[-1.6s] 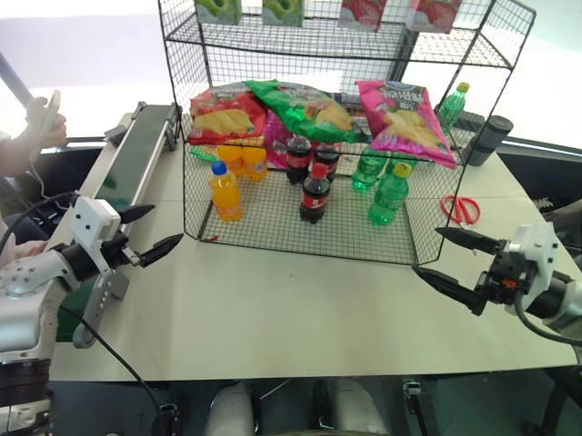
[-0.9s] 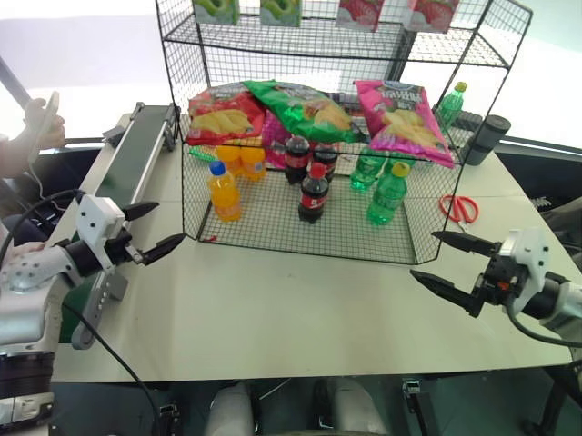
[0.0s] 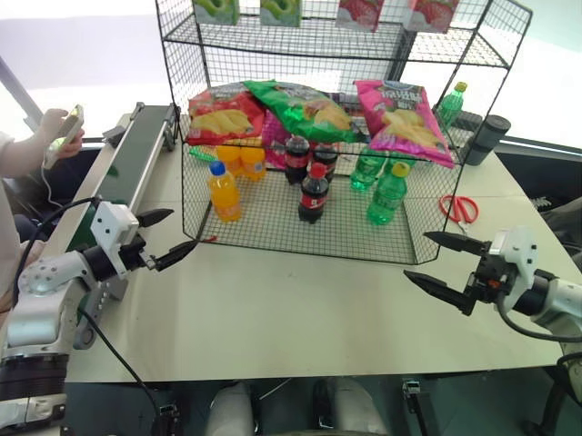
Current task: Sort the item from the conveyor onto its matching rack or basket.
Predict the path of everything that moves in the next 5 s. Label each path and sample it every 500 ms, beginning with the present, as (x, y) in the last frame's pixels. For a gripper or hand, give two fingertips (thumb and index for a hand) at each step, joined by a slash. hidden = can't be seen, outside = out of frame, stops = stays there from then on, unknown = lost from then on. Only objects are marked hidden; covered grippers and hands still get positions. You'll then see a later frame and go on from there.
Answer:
pink chip bag: (402, 122) (405, 121) (408, 120) (381, 120) (230, 122) (112, 109) (136, 86) (141, 125) (131, 146) (119, 168) (107, 194)
left gripper: (175, 211)/(198, 240) (175, 213)/(200, 243) (176, 216)/(201, 246) (177, 219)/(202, 250) (178, 224)/(204, 254) (177, 226)/(201, 257) (172, 227)/(198, 256) (150, 230)/(181, 260) (99, 233)/(141, 264) (34, 247)/(77, 280) (9, 254)/(55, 281)
right gripper: (423, 233)/(403, 271) (418, 234)/(399, 271) (413, 234)/(394, 272) (409, 234)/(391, 272) (408, 234)/(389, 272) (403, 234)/(385, 272) (396, 234)/(380, 273) (378, 231)/(364, 270) (341, 226)/(331, 266) (306, 243)/(305, 289) (299, 236)/(297, 282)
hand on the left: (68, 113)/(83, 131) (72, 117)/(86, 125) (77, 122)/(89, 120) (78, 124)/(90, 117) (69, 112)/(84, 124) outside (28, 95)/(46, 115) (30, 94)/(48, 114) (33, 96)/(50, 116) (35, 98)/(51, 118) (37, 98)/(54, 118)
hand on the right: (38, 252)/(45, 243) (162, 199)/(169, 189) (286, 147)/(292, 135) (355, 99)/(363, 83) (202, 69)/(224, 37) (75, 57)/(92, 42) (123, 83)/(128, 65) (135, 165)/(138, 141) (35, 223)/(45, 200) (39, 250)/(48, 234) (36, 253)/(45, 239)

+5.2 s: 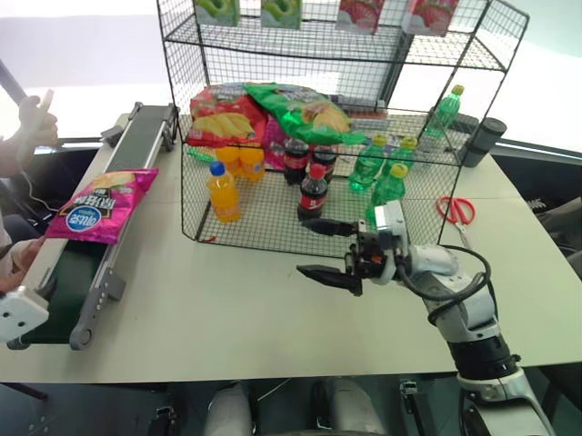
pink chip bag: (101, 205) (85, 238) (77, 228) (69, 218) (155, 230) (266, 255) (277, 248) (289, 240) (299, 237) (303, 241) (391, 185)
left gripper: (7, 254)/(55, 277) (35, 253)/(60, 274) (45, 234)/(65, 251) (56, 216)/(71, 227) (132, 215)/(138, 225) (236, 229)/(231, 236) (250, 222)/(245, 229) (264, 215)/(260, 221) (272, 213)/(269, 219) (270, 220)/(267, 225) (265, 205)/(272, 226)
right gripper: (301, 223)/(296, 267) (305, 220)/(298, 261) (307, 219)/(301, 260) (310, 218)/(303, 260) (320, 230)/(314, 269) (334, 243)/(333, 279) (336, 251)/(332, 286) (339, 259)/(332, 294) (333, 266)/(326, 294) (318, 274)/(315, 285) (405, 216)/(401, 226)
hand on the left: (38, 97)/(55, 117) (39, 99)/(55, 118) (40, 99)/(57, 117) (42, 98)/(58, 116) (42, 99)/(58, 118) (45, 98)/(61, 116) (45, 98)/(61, 116) (45, 98)/(62, 116) (45, 98)/(62, 116) (45, 98)/(62, 116) (50, 96)/(67, 115)
hand on the right: (36, 253)/(45, 238) (38, 252)/(51, 236) outside outside outside (42, 251)/(52, 236) stops

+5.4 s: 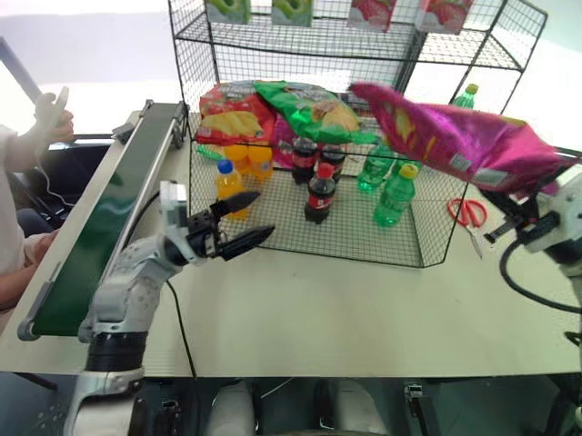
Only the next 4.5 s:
pink chip bag: (462, 141) (426, 138) (418, 113) (406, 109) (397, 114) (396, 110) (394, 105) (396, 113) (400, 117) (400, 119)
left gripper: (261, 193)/(276, 226) (276, 189)/(294, 223) (277, 195)/(296, 230) (279, 199)/(300, 234) (283, 204)/(304, 238) (285, 205)/(306, 240) (285, 206)/(306, 241) (284, 207)/(306, 241) (262, 206)/(285, 240) (203, 206)/(227, 236)
right gripper: (475, 169)/(469, 178) (445, 155)/(440, 164) (435, 125)/(430, 134) (428, 109)/(417, 126) (427, 103)/(407, 134) (425, 105)/(405, 132) (419, 112)/(411, 126) (427, 110)/(405, 140) (430, 136)/(400, 180) (416, 208)/(397, 249)
hand on the left: (55, 94)/(72, 114) (46, 97)/(63, 115) (44, 97)/(60, 115) (43, 97)/(60, 115) (43, 98)/(60, 115) (41, 98)/(58, 116) (40, 98)/(57, 116) (44, 96)/(61, 114) stops

